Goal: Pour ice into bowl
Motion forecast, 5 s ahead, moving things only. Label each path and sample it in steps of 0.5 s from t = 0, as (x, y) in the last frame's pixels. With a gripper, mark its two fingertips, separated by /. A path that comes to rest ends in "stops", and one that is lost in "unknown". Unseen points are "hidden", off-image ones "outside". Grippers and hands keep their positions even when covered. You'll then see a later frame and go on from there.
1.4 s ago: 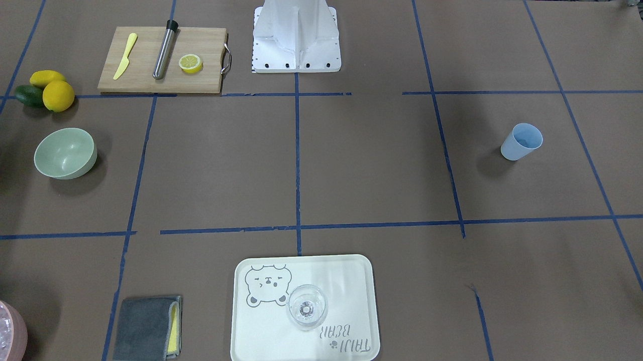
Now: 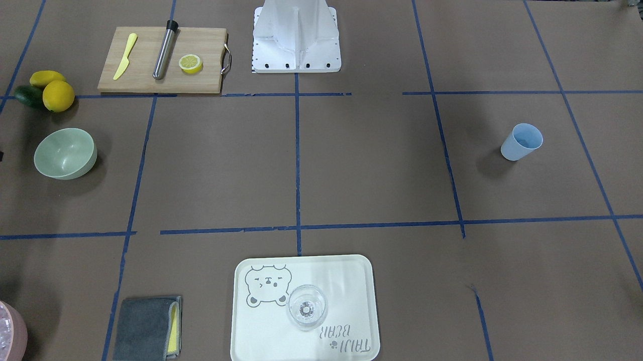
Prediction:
green bowl: (65, 153) (65, 153) (65, 153) (118, 147) (190, 138) (257, 134) (314, 136) (344, 143) stops
robot's left gripper: outside outside outside outside outside/(641, 126) outside/(635, 126) outside/(602, 135) (618, 167)/(576, 151) (604, 156)/(564, 147) (601, 129)/(566, 122) (565, 127)/(533, 123)
robot's right gripper: (4, 158)/outside (52, 155)/(18, 159) (56, 157)/(33, 158) (55, 152)/(53, 152) (127, 144)/(126, 144) (262, 129)/(261, 129) (320, 133)/(318, 132) (327, 136)/(318, 134) (309, 130)/(279, 125) (278, 128)/(245, 121) (275, 129)/(243, 123)

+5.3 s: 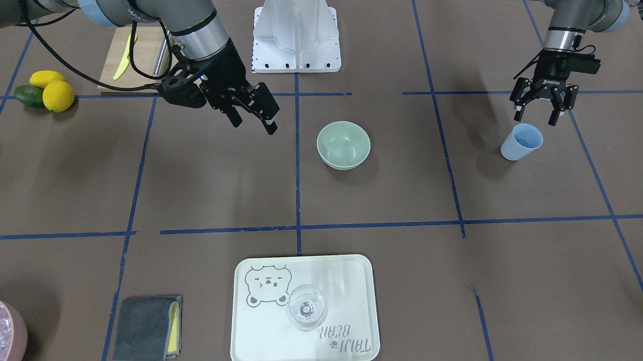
light blue cup: (521, 141) (521, 141) (521, 141) (522, 141) (523, 142) (522, 142) (518, 140) (487, 129) (446, 119) (424, 119) (402, 119)
ice cubes: hidden hidden hidden hidden hidden hidden hidden (488, 130) (452, 120) hidden hidden
robot's left gripper: (549, 125)/(516, 121) (544, 124)/(512, 121) (537, 131)/(505, 129) (534, 141)/(502, 141) (538, 146)/(506, 147) (540, 153)/(509, 155) (535, 156)/(512, 157) (505, 144)/(479, 141) (445, 137)/(418, 134) (399, 132)/(376, 130) (391, 134)/(375, 135)
robot's right gripper: (271, 132)/(239, 125) (263, 134)/(232, 127) (252, 124)/(221, 118) (249, 118)/(218, 113) (250, 112)/(219, 108) (250, 112)/(219, 108) (250, 111)/(219, 107) (250, 106)/(219, 103) (234, 111)/(204, 106) (215, 119)/(186, 112) (206, 133)/(174, 126)

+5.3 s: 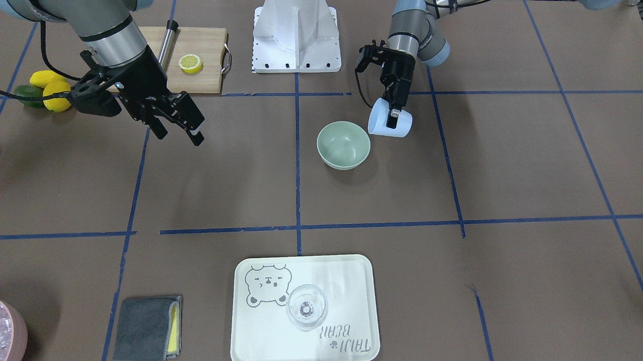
light blue cup: (390, 119) (383, 122) (380, 122) (378, 119) (385, 121) (397, 126) (409, 131) (456, 139) (503, 146) (522, 149) (530, 149)
ice cubes: hidden (351, 137) (348, 141) (344, 148) stops
robot's left gripper: (391, 130)/(381, 137) (377, 134)/(380, 141) (371, 132)/(382, 140) (369, 129)/(379, 138) (378, 128)/(374, 138) (392, 135)/(377, 140) (421, 146)/(398, 146) (475, 158)/(450, 159) (523, 161)/(496, 163) (539, 161)/(516, 165) (554, 161)/(532, 166)

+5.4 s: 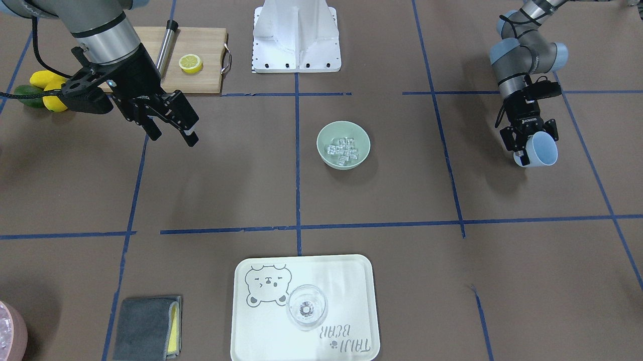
green bowl: (344, 145) (344, 145) (344, 145) (344, 145) (344, 145) (344, 145) (344, 145) (344, 145) (344, 145) (344, 145) (331, 146)
robot's left gripper: (549, 161)/(528, 165) (545, 160)/(524, 164) (545, 158)/(518, 163) (545, 151)/(513, 156) (536, 140)/(504, 142) (536, 120)/(504, 115) (561, 104)/(528, 94) (584, 113)/(550, 101) (613, 137)/(575, 124) (625, 152)/(585, 139) (626, 154)/(586, 140)
robot's right gripper: (194, 144)/(160, 138) (195, 142)/(160, 137) (195, 141)/(161, 136) (196, 138)/(162, 134) (197, 138)/(163, 133) (198, 135)/(164, 132) (229, 122)/(196, 119) (285, 111)/(252, 110) (319, 130)/(288, 127) (327, 141)/(296, 137) (327, 143)/(308, 141)

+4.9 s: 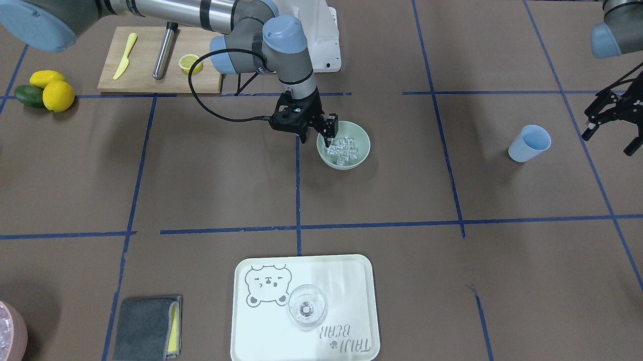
green bowl: (344, 145) (298, 146) (253, 148) (200, 148) (100, 147) (93, 150) (85, 154) stops
ice cubes: (343, 150) (300, 151) (257, 153) (206, 153) (111, 151) (103, 154) (95, 158) stops
robot's left gripper: (625, 154)/(586, 140) (627, 152)/(588, 139) (637, 157)/(595, 146) (639, 177)/(595, 170) outside/(602, 153) outside/(610, 140) outside/(611, 139) outside/(611, 139) outside/(625, 136) outside outside
robot's right gripper: (329, 143)/(302, 139) (324, 141)/(321, 141) (294, 141)/(292, 141) (175, 154)/(173, 154) (83, 153)/(81, 153) (66, 158)/(65, 158) (64, 159)/(62, 159) (53, 157)/(32, 159) (9, 160)/outside outside outside

